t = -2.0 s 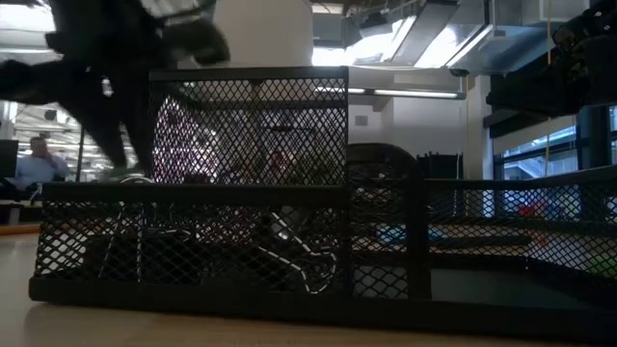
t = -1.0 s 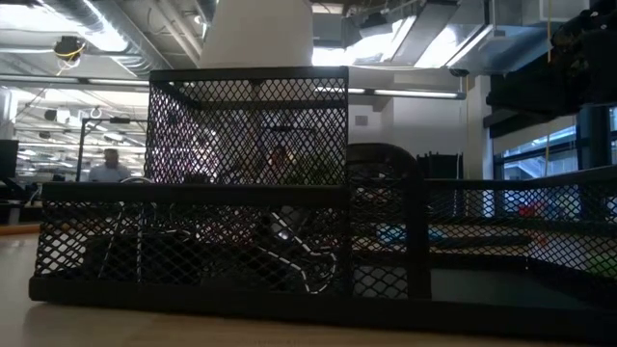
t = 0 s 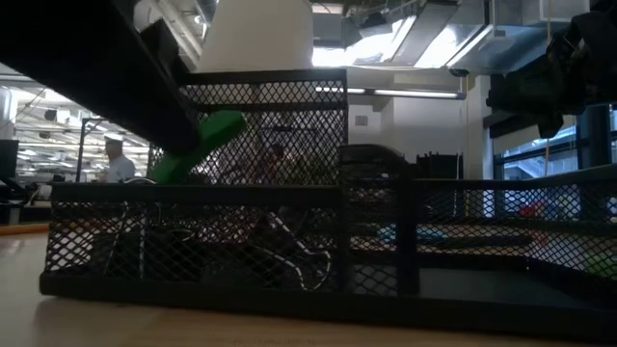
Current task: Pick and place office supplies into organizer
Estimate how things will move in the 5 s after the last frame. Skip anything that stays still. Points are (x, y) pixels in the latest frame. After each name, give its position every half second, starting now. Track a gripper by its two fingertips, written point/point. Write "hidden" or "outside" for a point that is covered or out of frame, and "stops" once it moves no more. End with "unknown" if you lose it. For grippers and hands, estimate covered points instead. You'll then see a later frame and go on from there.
green eraser: (198, 148) (212, 207) (224, 255) stops
left gripper: (182, 154)/(199, 141) (183, 157)/(200, 144) (179, 149)/(201, 137) (157, 93)/(204, 91) (135, 37)/(208, 44) (124, 98)/(204, 110) (121, 173)/(204, 188) (136, 187)/(216, 198) (144, 188)/(218, 198) (161, 191)/(216, 195) (178, 194)/(215, 193)
right gripper: (486, 104)/(492, 81) (486, 104)/(492, 81) (486, 104)/(492, 81) (486, 104)/(492, 81) (486, 104)/(492, 81) (486, 103)/(491, 82) (486, 100)/(490, 82) (484, 87)/(489, 74) (480, 71)/(485, 57) (457, 54)/(462, 41) (434, 37)/(439, 25)

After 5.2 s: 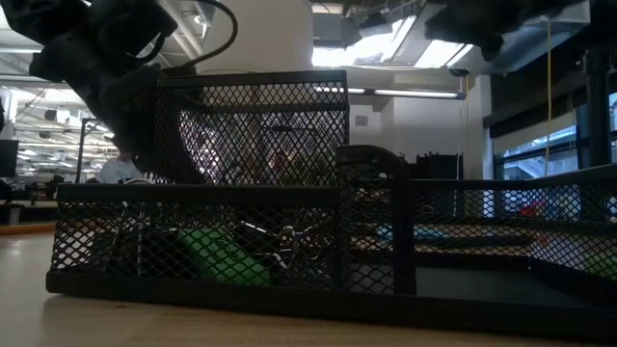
black pen: hidden hidden hidden hidden hidden hidden hidden hidden hidden (334, 161) (333, 113)
left gripper: (185, 195)/(214, 192) (228, 169)/(245, 167) (255, 172)/(272, 169) (264, 213)/(292, 208) (277, 224)/(303, 220) (285, 225)/(301, 222) (287, 226)/(300, 223) (287, 226)/(299, 223) (300, 206)/(312, 202) (309, 162)/(321, 158) (306, 117)/(318, 113)
right gripper: (424, 30)/(430, 18) (403, 88)/(400, 77) (389, 124)/(381, 113) (388, 125)/(378, 115) (388, 125)/(378, 115) (399, 138)/(390, 128) (400, 171)/(392, 164) (399, 178)/(391, 171) (403, 161)/(395, 154) (401, 133)/(393, 124) (392, 108)/(385, 98)

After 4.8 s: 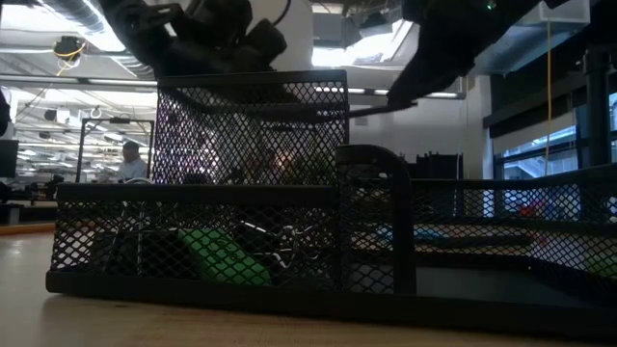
green eraser: (224, 257) (224, 257) (224, 257) (224, 257) (224, 257) (224, 257) (224, 257) (224, 257) (224, 257) (238, 257) (260, 257)
black mesh desk organizer: (331, 209) (331, 209) (331, 209) (331, 209) (331, 209) (331, 209) (331, 209) (331, 209) (331, 209) (341, 210) (356, 210)
black pen: (333, 116) (333, 110) (331, 109) (329, 110) (337, 75) (333, 13) (292, 12) (301, 74) (286, 124) (292, 136) (299, 156)
left gripper: (307, 120)/(319, 116) (306, 114)/(317, 110) (306, 114)/(317, 110) (299, 122)/(315, 119) (262, 152)/(281, 152) (211, 187)/(226, 187) (189, 200)/(210, 197) (191, 200)/(211, 198) (191, 200)/(211, 198) (191, 200)/(211, 197) (186, 202)/(204, 199)
right gripper: (394, 109)/(387, 98) (389, 106)/(383, 96) (390, 108)/(384, 100) (391, 104)/(384, 97) (396, 59)/(388, 55) (402, 0)/(393, 0) outside (361, 36)/(349, 28) (346, 86)/(333, 75) (357, 93)/(345, 84) (376, 97)/(365, 93)

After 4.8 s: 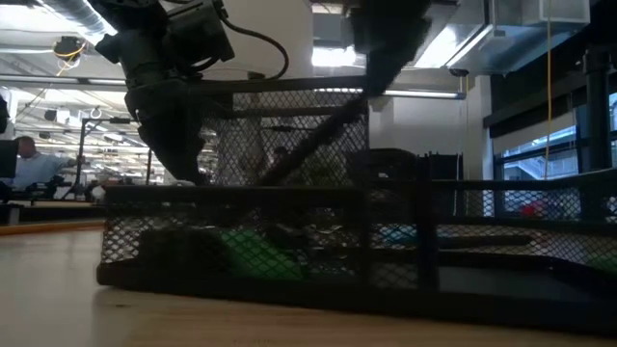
black pen: (303, 151) (294, 163) stops
orange pencil: (64, 227) (64, 227) (64, 227) (64, 227) (64, 227) (64, 227) (64, 227) (64, 227) (64, 227) (64, 227) (99, 216)
left gripper: (192, 200)/(211, 197) (177, 205)/(193, 202) (144, 183)/(151, 182) (162, 157)/(171, 155) (210, 120)/(220, 119) (153, 114)/(162, 113) (41, 140)/(44, 135) (0, 169)/(0, 162) (0, 194)/(0, 188) (0, 219)/(0, 214) (33, 225)/(36, 221)
right gripper: (376, 97)/(365, 93) outside outside (346, 42)/(307, 37) (414, 85)/(369, 68) (439, 104)/(393, 86) (435, 106)/(391, 90) (432, 105)/(389, 89) (431, 104)/(388, 86) (430, 104)/(386, 83) (429, 105)/(384, 83)

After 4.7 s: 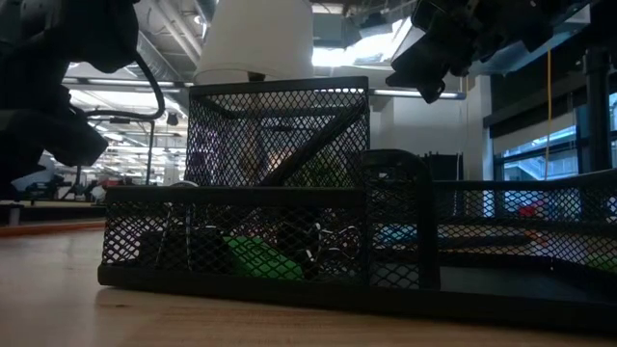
orange pencil: (64, 227) (122, 209) (181, 191) (235, 171) (253, 159) (271, 148) (281, 142) (286, 138) (290, 134) (289, 136) (296, 133)
left gripper: (0, 229)/(0, 225) (55, 223)/(60, 218) (110, 216)/(119, 212) (162, 206)/(173, 202) (186, 199)/(197, 196) (211, 193)/(221, 189) (223, 188)/(233, 184) (229, 184)/(239, 180) (234, 183)/(244, 178) (232, 184)/(242, 179) (203, 193)/(217, 189)
right gripper: (430, 103)/(386, 82) (429, 106)/(383, 83) (428, 108)/(380, 84) (421, 120)/(373, 98) (397, 115)/(358, 93) (373, 110)/(343, 89) (376, 107)/(340, 78) (383, 107)/(343, 74) (357, 107)/(335, 87) (346, 102)/(330, 87) (352, 90)/(339, 80)

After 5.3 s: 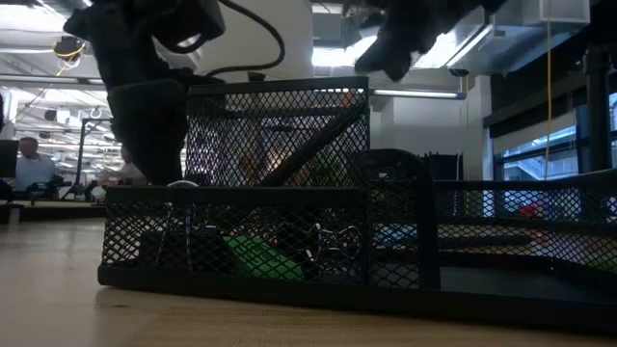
orange pencil: (308, 125) (322, 46) (300, 48) (325, 93) (319, 111) (324, 124) stops
left gripper: (164, 204)/(183, 200) (167, 206)/(186, 202) (172, 205)/(191, 201) (172, 205)/(191, 201) (172, 205)/(191, 201) (172, 205)/(191, 201) (175, 204)/(193, 200) (216, 185)/(229, 181) (258, 168)/(267, 165) (277, 161)/(284, 157) (289, 151)/(296, 147)
right gripper: (370, 75)/(355, 67) (362, 0)/(348, 0) (342, 0)/(329, 0) (375, 14)/(352, 10) (385, 29)/(350, 22) (440, 51)/(373, 41) (459, 46)/(434, 46) (452, 99)/(443, 99) (422, 164)/(412, 159) (395, 192)/(384, 184) (384, 219)/(371, 211)

